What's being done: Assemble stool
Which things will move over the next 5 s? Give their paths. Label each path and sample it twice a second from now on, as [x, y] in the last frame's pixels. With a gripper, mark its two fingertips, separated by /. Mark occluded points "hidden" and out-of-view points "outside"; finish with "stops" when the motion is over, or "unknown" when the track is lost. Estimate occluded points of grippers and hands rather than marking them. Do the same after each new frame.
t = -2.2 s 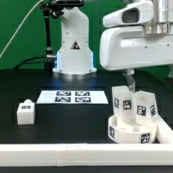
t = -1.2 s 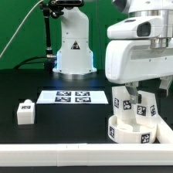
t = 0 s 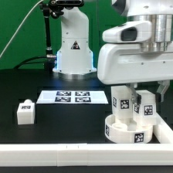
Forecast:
white stool leg: [145, 109] [147, 109] [149, 109] [150, 110] [152, 110] [152, 111] [151, 111] [149, 111] stops
white stool leg: [122, 104] [123, 104] [124, 104] [124, 104] [124, 104] [126, 103] [129, 101] [127, 102] [125, 102] stops
gripper: [140, 103]/[155, 102] [139, 103]/[156, 103] [141, 102]/[156, 104] [143, 101]/[155, 105] [145, 101]/[149, 105] [150, 101]/[148, 105] [151, 101]/[146, 106] [144, 96]/[138, 103] [121, 82]/[117, 87] [111, 95]/[116, 103] [89, 98]/[96, 105]

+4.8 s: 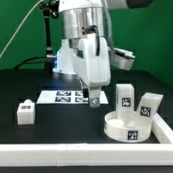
gripper: [88, 97]/[95, 105] [83, 98]/[95, 107] [67, 99]/[89, 106] [51, 102]/[82, 105] [43, 105]/[77, 106] [24, 107]/[56, 108] [12, 108]/[43, 109] [7, 110]/[38, 110] [11, 108]/[40, 107] [5, 105]/[34, 107] [12, 105]/[40, 105]

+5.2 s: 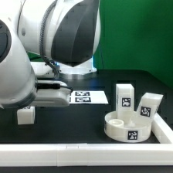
white stool leg: [26, 112] [26, 112] [27, 112] [32, 105] [39, 92] [51, 88] [64, 86] [77, 84] [98, 88] [105, 91] [112, 90]
gripper: [12, 105]/[40, 106] [15, 110]/[43, 110] [14, 116]/[42, 116] [21, 116]/[35, 116] [28, 99]/[43, 99] [45, 80]/[60, 84] [53, 84]/[68, 88] [67, 83]/[84, 86] [89, 85]/[106, 86] [96, 87]/[113, 88] [104, 84]/[122, 85]

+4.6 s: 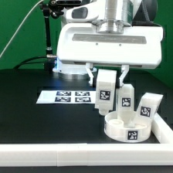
white stool leg: [106, 91] [113, 89] [122, 89] [120, 92] [118, 95] [118, 97] [119, 99] [119, 100] [121, 103] stops
gripper: [99, 87]/[116, 88] [105, 84]/[122, 85] [115, 83]/[133, 83] [112, 85]/[130, 85] [110, 90]/[127, 92] [110, 91]/[127, 92] [111, 94]/[128, 95] [111, 95]/[128, 97] [113, 98]/[130, 99] [113, 99]/[130, 100] [112, 98]/[129, 100]

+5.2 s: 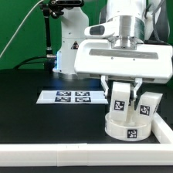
gripper: [112, 98]/[129, 100] [109, 99]/[130, 101] [103, 96]/[135, 99] [92, 77]/[127, 78] [91, 79]/[126, 79] [89, 83]/[121, 83] [93, 82]/[123, 83] [97, 85]/[127, 87] [102, 92]/[131, 96] [108, 94]/[129, 97] [111, 94]/[126, 96]

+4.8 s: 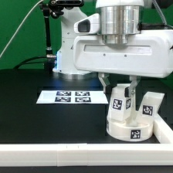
white stool leg: [120, 105] [121, 105] [124, 106] [125, 107] [126, 107] stops
gripper: [111, 94]/[126, 96] [111, 94]/[123, 97] [114, 94]/[119, 97] [120, 94]/[118, 98] [123, 95]/[117, 98] [127, 94]/[116, 100] [125, 89]/[119, 96] [115, 87]/[129, 92] [110, 88]/[135, 91] [106, 89]/[139, 90] [112, 92]/[143, 90]

